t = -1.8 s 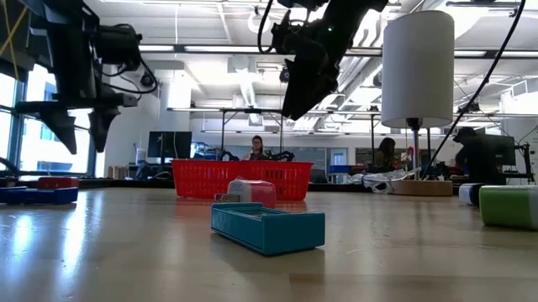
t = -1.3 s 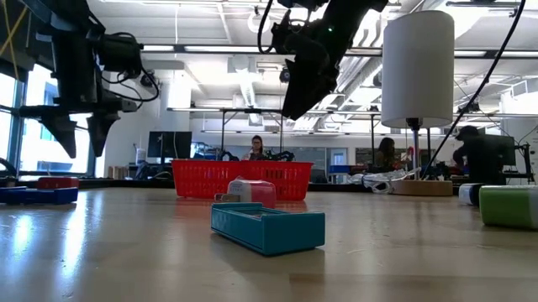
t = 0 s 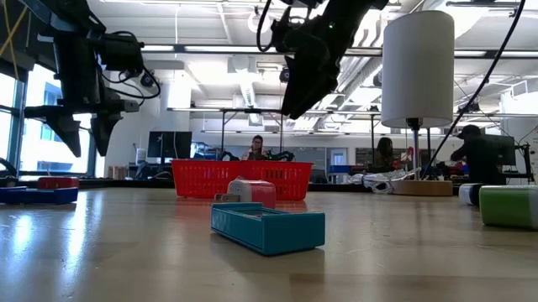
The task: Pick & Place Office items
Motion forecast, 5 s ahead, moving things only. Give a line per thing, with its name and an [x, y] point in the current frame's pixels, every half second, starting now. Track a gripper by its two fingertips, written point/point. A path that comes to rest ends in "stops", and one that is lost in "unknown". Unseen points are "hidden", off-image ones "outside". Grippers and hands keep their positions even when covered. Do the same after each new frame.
robot's left gripper: [79, 152]/[101, 152] [79, 152]/[101, 152] [74, 152]/[98, 152] [65, 152]/[97, 153] [66, 152]/[99, 152] [63, 154]/[102, 152] [49, 155]/[92, 155] [36, 164]/[81, 167] [16, 175]/[63, 183] [13, 178]/[59, 189] [15, 178]/[59, 189]
robot's right gripper: [284, 115]/[292, 119] [283, 114]/[291, 118] [283, 113]/[290, 117] [282, 112]/[289, 116] [281, 112]/[287, 115] [281, 110]/[287, 114] [280, 108]/[285, 112] [277, 106]/[282, 110] stops

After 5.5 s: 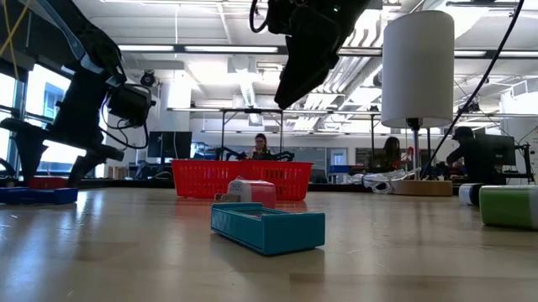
red wall charger: [48, 184] [48, 184] [53, 184] [57, 185] [60, 185] [61, 184] [73, 175] [99, 141] [129, 94] [160, 47] [195, 10]
robot's left gripper: [21, 178]/[60, 190] [26, 181]/[66, 191] [44, 185]/[79, 192] [57, 187]/[85, 192] [58, 187]/[86, 192] [55, 187]/[76, 191] [63, 185]/[80, 187] [128, 132]/[141, 128] [144, 76]/[151, 62] [164, 55]/[165, 38] outside
robot's right gripper: [277, 103]/[282, 108] [277, 103]/[282, 109] [277, 103]/[282, 109] [277, 103]/[282, 109] [277, 103]/[282, 109] [277, 103]/[282, 108] [281, 106]/[286, 111] [302, 116]/[306, 120] [370, 134]/[373, 127] [394, 58]/[402, 59] [348, 4]/[336, 30]

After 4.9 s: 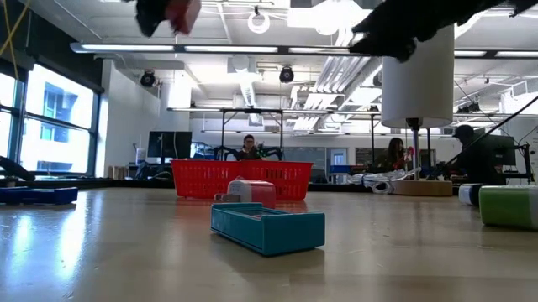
red wall charger: [182, 13] [245, 0] hidden hidden hidden hidden hidden hidden hidden hidden hidden
robot's left gripper: [199, 12]/outside outside outside outside outside outside outside outside outside outside outside
robot's right gripper: [351, 29]/[347, 48] [320, 20]/[311, 49] outside/[290, 17] outside outside outside outside outside outside outside outside

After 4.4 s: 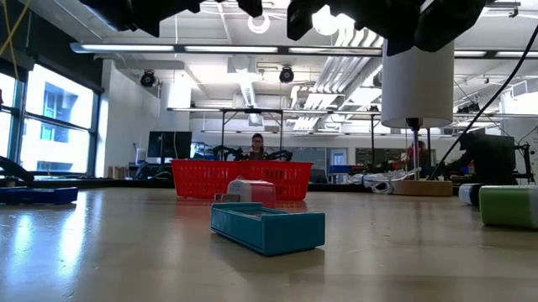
red wall charger: hidden hidden hidden [276, 20] [280, 12] [281, 0] [280, 2] [280, 1] [280, 1] [273, 4] [256, 11]
robot's left gripper: outside outside [257, 21]/outside [258, 16]/outside [257, 0]/outside [264, 4]/outside outside outside outside outside [277, 13]/[278, 6]
robot's right gripper: outside outside outside [269, 19]/[269, 26] [269, 11]/[270, 18] outside/[267, 1] outside/[268, 6] outside/[267, 2] outside/[267, 2] outside/[267, 5] [268, 16]/[274, 38]

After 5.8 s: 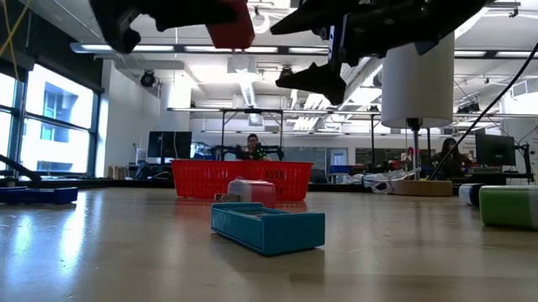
red wall charger: [230, 23] [245, 42] [265, 43] [276, 32] [275, 28] [272, 35] [271, 36] [271, 36] [271, 35] stops
robot's left gripper: outside/[237, 12] [271, 27]/[265, 46] [286, 34]/[281, 53] [295, 34]/[290, 53] [294, 24]/[289, 47] [293, 17]/[291, 40] outside/[281, 3] outside outside [211, 34]/[211, 33] [214, 50]/[214, 50]
robot's right gripper: [270, 34]/[275, 82] [267, 10]/[270, 68] [265, 5]/[268, 62] [265, 12]/[267, 55] [264, 22]/[265, 45] [264, 22]/[265, 41] [263, 32]/[265, 45] [264, 27]/[266, 38] [265, 21]/[267, 32] stops

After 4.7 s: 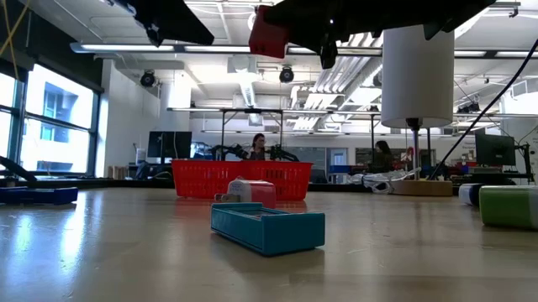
red wall charger: [270, 32] [270, 31] [270, 30] [269, 27] [269, 25] [269, 25] [269, 25] [269, 27] [269, 28] [269, 29] [258, 26]
robot's left gripper: [213, 42]/[213, 41] [216, 50]/[216, 49] [216, 45]/[217, 37] [228, 17]/[231, 5] [240, 53]/[243, 45] [256, 54]/[256, 42] [272, 51]/[276, 36] [277, 48]/[281, 35] [278, 45]/[280, 36] [277, 47]/[280, 39] [266, 41]/[268, 33]
robot's right gripper: [264, 17]/[266, 29] [264, 16]/[266, 28] [264, 14]/[266, 26] [264, 12]/[265, 24] [264, 7]/[265, 19] [264, 8]/[265, 20] [264, 10]/[264, 22] [264, 10]/[264, 22] [264, 10]/[264, 22] [266, 2]/[265, 26] [290, 3]/[287, 37]

